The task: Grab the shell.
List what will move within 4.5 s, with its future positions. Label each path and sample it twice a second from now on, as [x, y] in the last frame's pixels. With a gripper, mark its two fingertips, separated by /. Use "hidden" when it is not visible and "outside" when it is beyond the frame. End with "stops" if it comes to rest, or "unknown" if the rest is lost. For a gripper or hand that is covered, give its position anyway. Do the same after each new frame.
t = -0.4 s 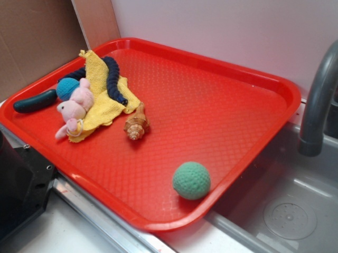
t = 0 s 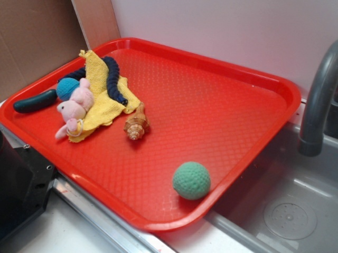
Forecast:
brown spiral shell: [137, 124] [138, 125] [139, 126] [139, 130] [139, 137] [153, 121] [165, 104] [153, 89] [142, 73] [131, 57]
yellow cloth: [102, 99] [102, 99] [102, 99] [102, 99] [102, 99] [102, 99] [108, 98] [111, 96] [114, 94] [118, 93]
pink plush bunny: [75, 109] [75, 109] [75, 109] [75, 109] [75, 109] [75, 109] [79, 109] [80, 109] [82, 109] [84, 109]
dark blue rope: [102, 77] [102, 77] [102, 77] [102, 77] [102, 77] [102, 77] [104, 75] [105, 74] [106, 73] [107, 72]
robot's right gripper: outside [55, 53]/[95, 58] [128, 107]/[169, 115] [112, 144]/[151, 157] [81, 142]/[119, 156] [105, 132]/[131, 150] [146, 114]/[172, 131] [151, 105]/[175, 122] [160, 105]/[178, 117] [136, 78]/[153, 90]

